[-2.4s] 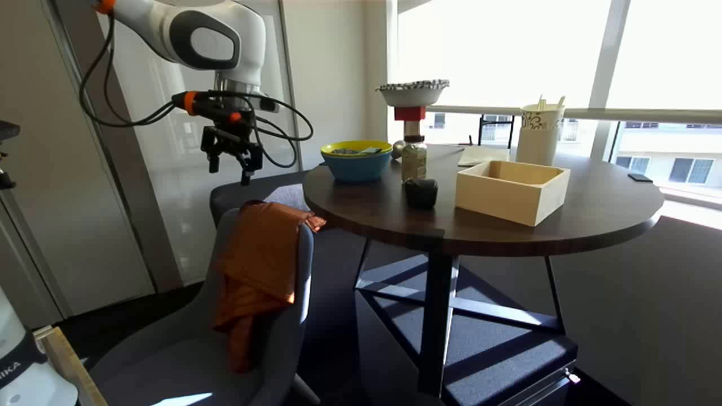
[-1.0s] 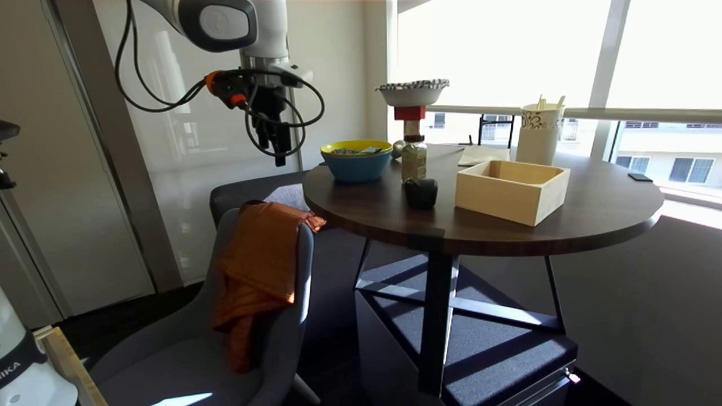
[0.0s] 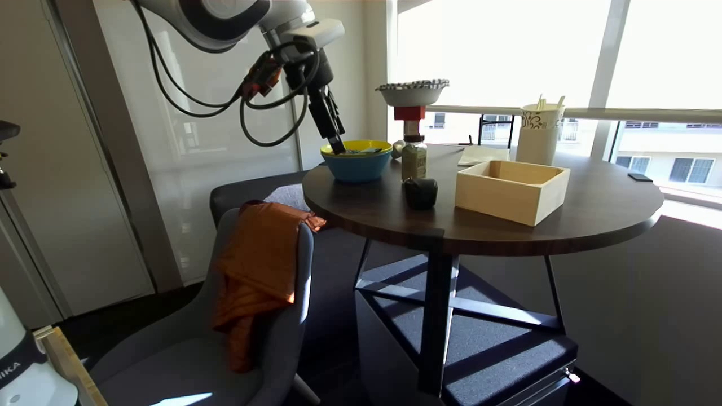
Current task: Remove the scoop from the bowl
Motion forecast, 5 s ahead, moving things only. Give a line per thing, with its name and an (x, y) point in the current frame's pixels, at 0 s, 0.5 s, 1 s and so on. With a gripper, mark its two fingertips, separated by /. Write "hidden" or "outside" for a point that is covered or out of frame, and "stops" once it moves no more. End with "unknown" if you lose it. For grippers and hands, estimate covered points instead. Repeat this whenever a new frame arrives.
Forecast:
gripper: (341, 152)/(341, 135) (330, 151)/(330, 134) (326, 164)/(339, 145) (329, 164)/(346, 142) (331, 153)/(355, 125) (325, 154)/(353, 126) (343, 153)/(368, 124) (353, 160)/(378, 132) (361, 163)/(385, 136) (368, 163)/(388, 141) (374, 163)/(389, 147)

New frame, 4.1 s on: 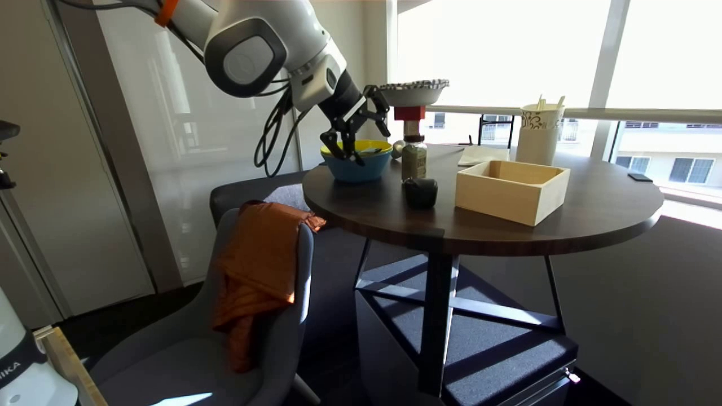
teal scoop: (363, 152) (363, 152) (363, 152) (363, 152) (362, 150) (353, 140) (347, 146) (346, 168) (348, 185) (357, 187) (373, 183)
gripper: (363, 163)/(386, 137) (369, 163)/(388, 142) (377, 162)/(387, 150) (380, 158)/(386, 151) (379, 155)/(386, 148) (369, 143)/(375, 136) (362, 154)/(369, 146) (366, 195)/(377, 187) (366, 210)/(378, 203) (373, 210)/(385, 204) (390, 206)/(402, 200)

